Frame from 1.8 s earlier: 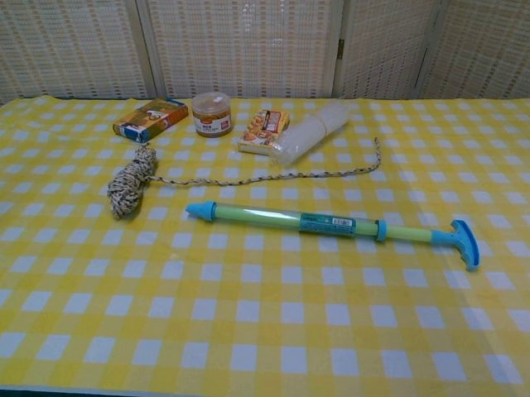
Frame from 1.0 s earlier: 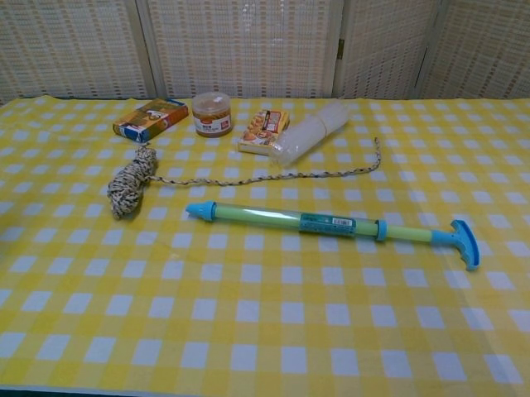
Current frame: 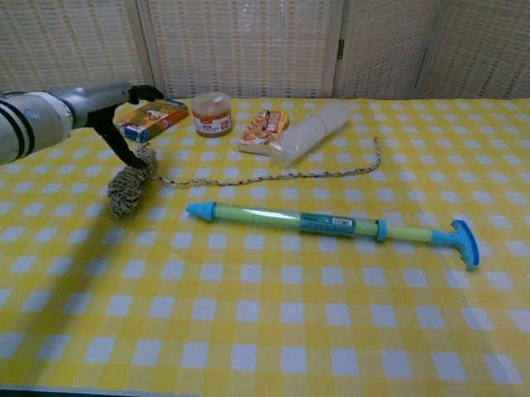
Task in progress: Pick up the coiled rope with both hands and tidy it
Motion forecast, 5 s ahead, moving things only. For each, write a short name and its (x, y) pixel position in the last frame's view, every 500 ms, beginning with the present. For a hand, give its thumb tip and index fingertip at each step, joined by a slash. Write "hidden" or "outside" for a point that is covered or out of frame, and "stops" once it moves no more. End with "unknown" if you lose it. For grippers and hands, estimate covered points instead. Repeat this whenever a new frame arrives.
coiled speckled rope: (142, 178) (142, 178) (139, 175) (138, 176) (138, 177) (164, 174) (218, 187) (248, 267) (237, 244) (208, 180) (191, 171)
left robot hand: (146, 166)/(163, 97) (138, 194)/(147, 134) (113, 194)/(122, 153) (116, 194)/(124, 161) (120, 192)/(127, 167) (148, 180)/(154, 159) (197, 197)/(210, 168) (203, 276)/(235, 238) (193, 251)/(221, 213) (180, 187)/(196, 153) (168, 178)/(181, 144)
right robot hand: outside outside outside outside outside outside outside outside (460, 196)/(396, 116) (402, 215)/(352, 165) (347, 236)/(316, 211)

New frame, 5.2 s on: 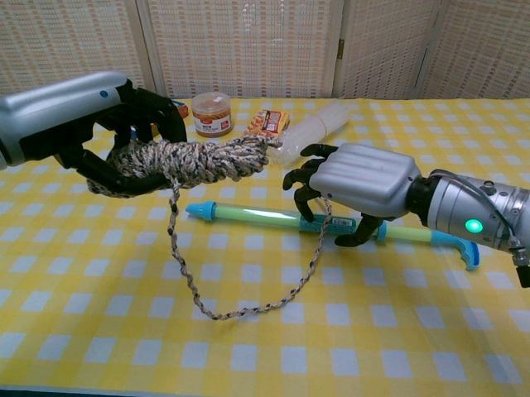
coiled speckled rope: (189, 172) (187, 176) (185, 179) (184, 181) (183, 182) (193, 149) (234, 159) (255, 163) (229, 140) (211, 126) (190, 86)
left robot hand: (166, 179)/(179, 146) (163, 183)/(177, 150) (162, 187)/(176, 154) (161, 189)/(175, 156) (160, 189)/(174, 156) (173, 160)/(185, 122) (218, 169)/(229, 136) (251, 174)/(258, 146) (219, 151)/(222, 124) (209, 136)/(204, 110) (195, 88)/(184, 69)
right robot hand: (336, 241)/(311, 220) (323, 240)/(307, 228) (325, 238)/(314, 231) (322, 236)/(317, 232) (320, 235)/(316, 232) (317, 193)/(314, 189) (289, 120)/(287, 113) (244, 59)/(244, 51) (264, 29)/(265, 21) (232, 30)/(234, 22) (239, 82)/(238, 72)

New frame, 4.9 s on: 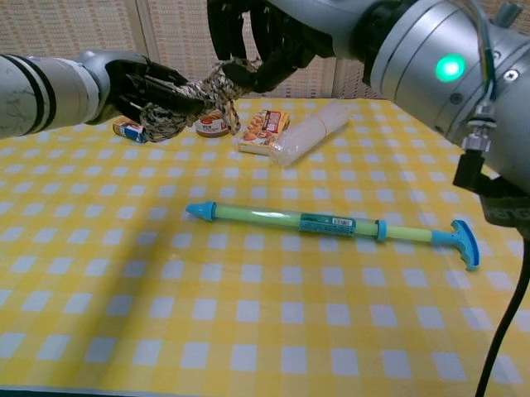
coiled speckled rope: (197, 101) (170, 44) (153, 21) (184, 44) (218, 85) (224, 125) (212, 125) (191, 93) (176, 64) (159, 40) (141, 48)
left robot hand: (203, 105)/(190, 84) (173, 40)/(164, 31) (160, 11)/(152, 4) (180, 47)/(174, 21) (204, 103)/(207, 65) (212, 138)/(221, 106) (206, 136)/(209, 109) (189, 101)/(185, 74) (174, 68)/(162, 40) (157, 47)/(142, 16) (137, 56)/(130, 26)
right robot hand: (225, 69)/(224, 60) (277, 115)/(276, 107) (303, 123)/(304, 116) (283, 90)/(284, 84) (267, 60)/(265, 52) (244, 47)/(246, 41) (243, 62)/(245, 56) (244, 82)/(245, 74) (240, 91)/(229, 82) (277, 97)/(255, 78) (404, 80)/(369, 41)

